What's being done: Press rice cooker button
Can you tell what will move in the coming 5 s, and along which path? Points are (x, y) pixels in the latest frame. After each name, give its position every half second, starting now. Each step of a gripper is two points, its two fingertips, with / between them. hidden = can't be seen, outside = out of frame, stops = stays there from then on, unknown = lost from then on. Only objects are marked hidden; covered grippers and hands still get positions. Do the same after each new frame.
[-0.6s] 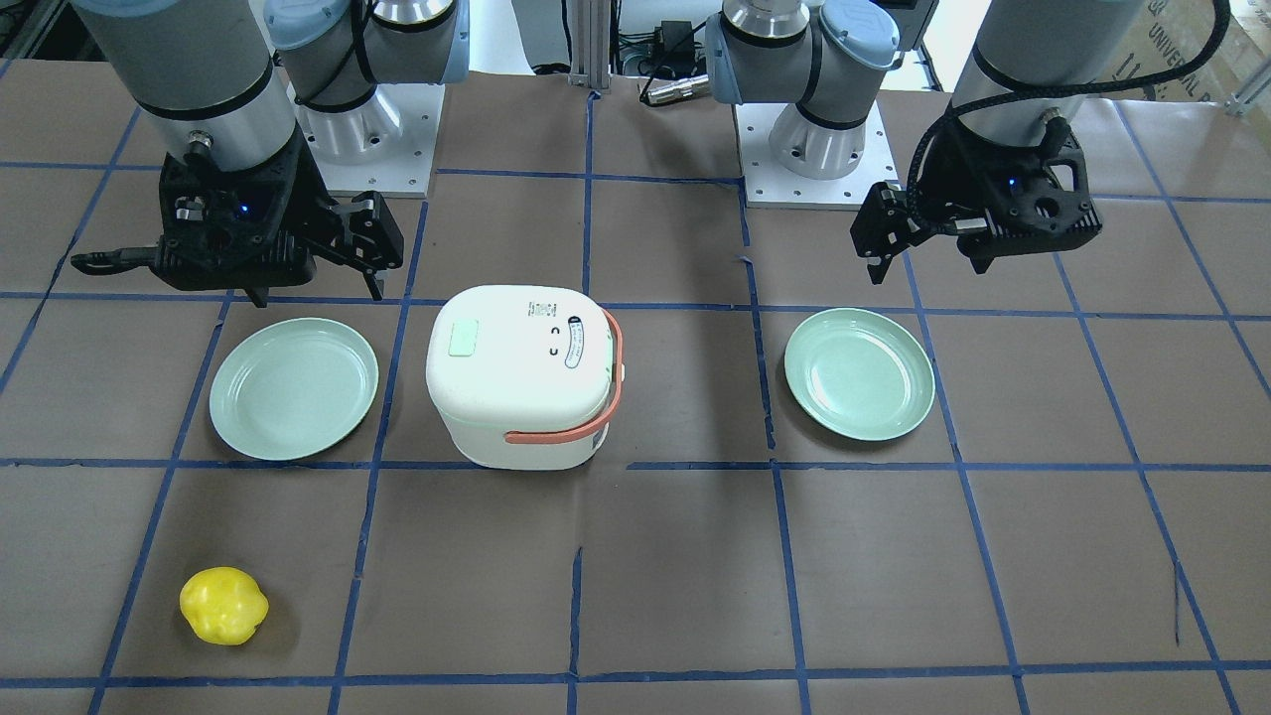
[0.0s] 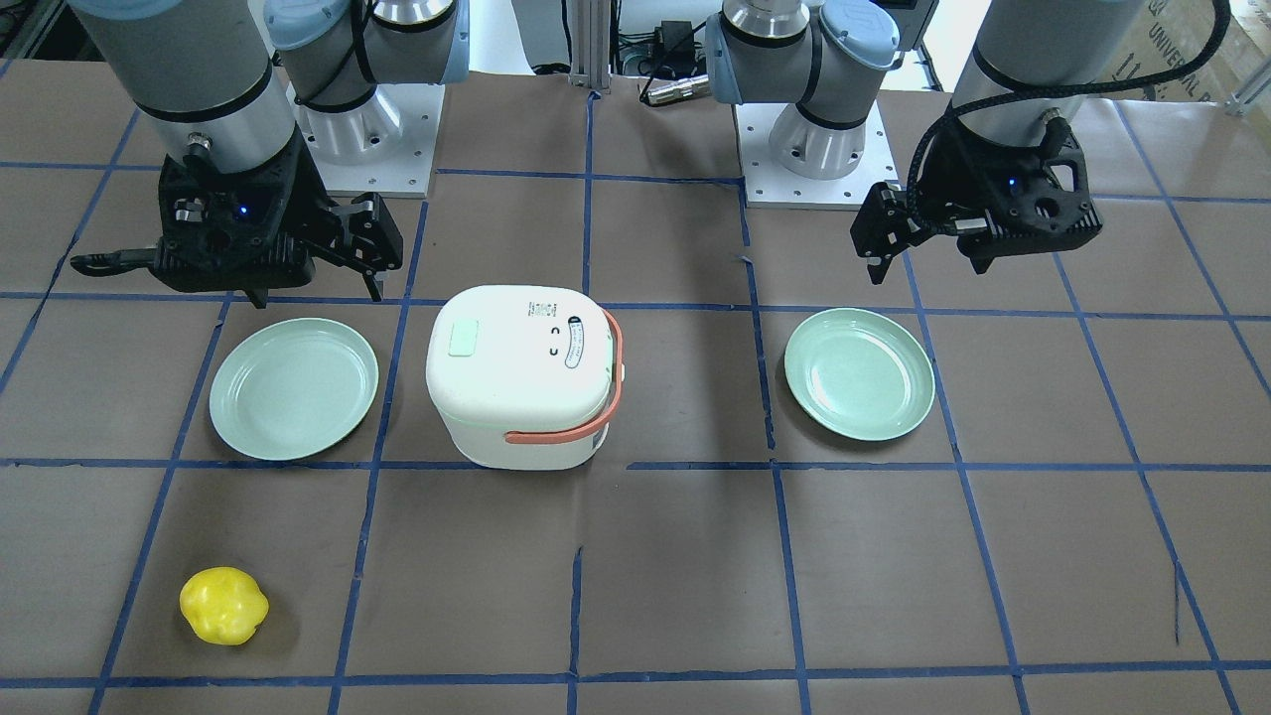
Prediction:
robot's right gripper: (375, 294)/(268, 299) (374, 293)/(268, 298) (374, 294)/(267, 299) (373, 294)/(266, 299) (372, 294)/(264, 298) (370, 276)/(262, 280) (435, 292)/(364, 290) (447, 326)/(445, 326) (457, 341)/(456, 341) stops

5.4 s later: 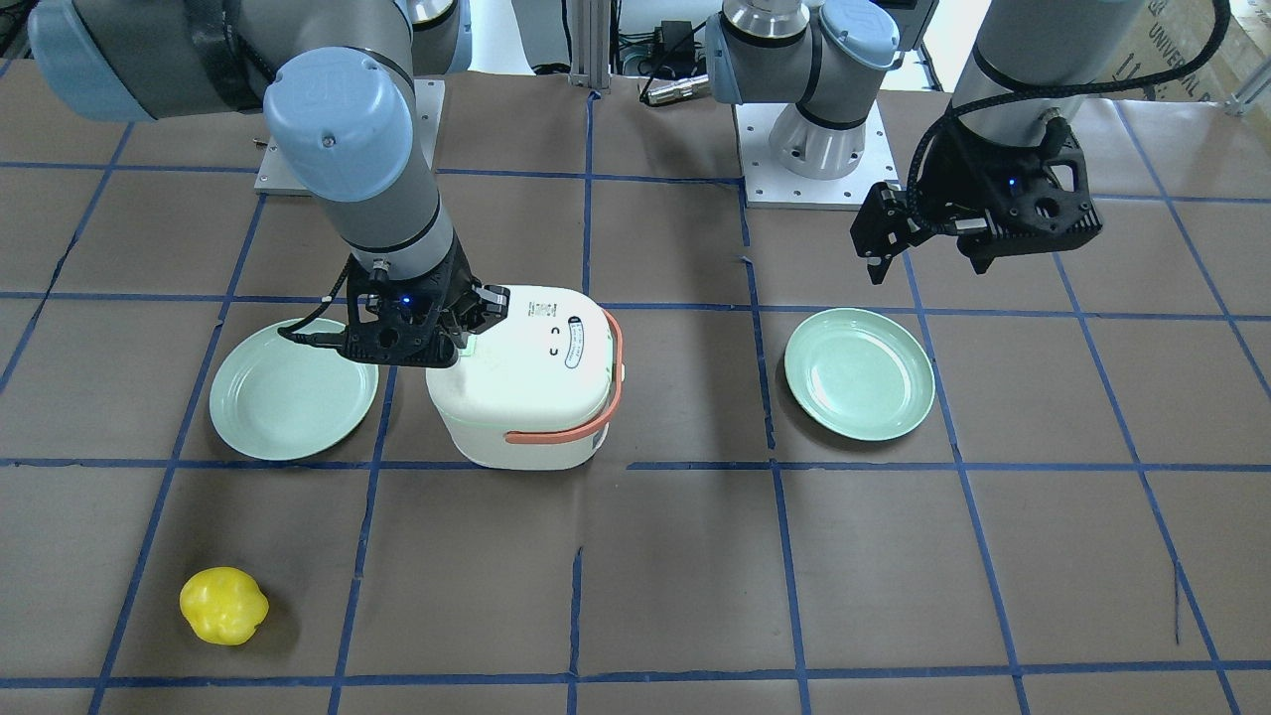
robot's right gripper: (458, 339)/(457, 339) (459, 339)/(458, 339) (459, 342)/(459, 342) (461, 347)/(460, 347) (456, 339)/(451, 339) (408, 311)/(368, 309) (374, 288)/(272, 280) (371, 289)/(268, 280) (370, 287)/(267, 279) (379, 286)/(277, 280) (381, 286)/(278, 279)

